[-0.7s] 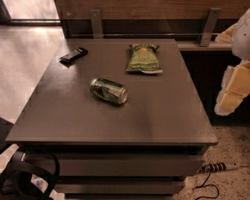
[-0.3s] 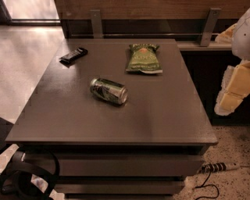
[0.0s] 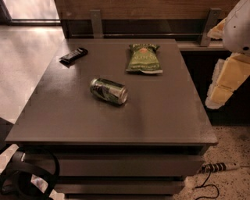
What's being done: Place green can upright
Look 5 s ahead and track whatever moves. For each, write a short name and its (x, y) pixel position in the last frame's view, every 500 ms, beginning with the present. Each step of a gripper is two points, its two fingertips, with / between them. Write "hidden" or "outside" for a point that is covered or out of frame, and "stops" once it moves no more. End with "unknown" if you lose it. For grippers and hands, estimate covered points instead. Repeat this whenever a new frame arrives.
robot gripper: (212, 105)/(209, 35) (173, 97)/(179, 30) (143, 93)/(154, 30) (120, 93)/(135, 34) (105, 99)/(125, 48) (95, 106)/(119, 63) (97, 106)/(117, 73) (103, 100)/(115, 79) (104, 98)/(113, 82) (103, 99)/(113, 82) (106, 95)/(116, 78)

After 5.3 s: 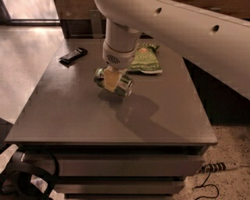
green can: (114, 82) (119, 73) (121, 69) (119, 68) (114, 72) (109, 76) (103, 79) (102, 82) (103, 85) stops
robot gripper: (109, 90)/(118, 74) (115, 82)/(123, 66) (117, 77)/(124, 61) (116, 77)/(123, 59) (111, 82)/(118, 64) (105, 86)/(113, 68) (99, 88)/(107, 70) (98, 90)/(106, 74) (99, 93)/(106, 77) stops

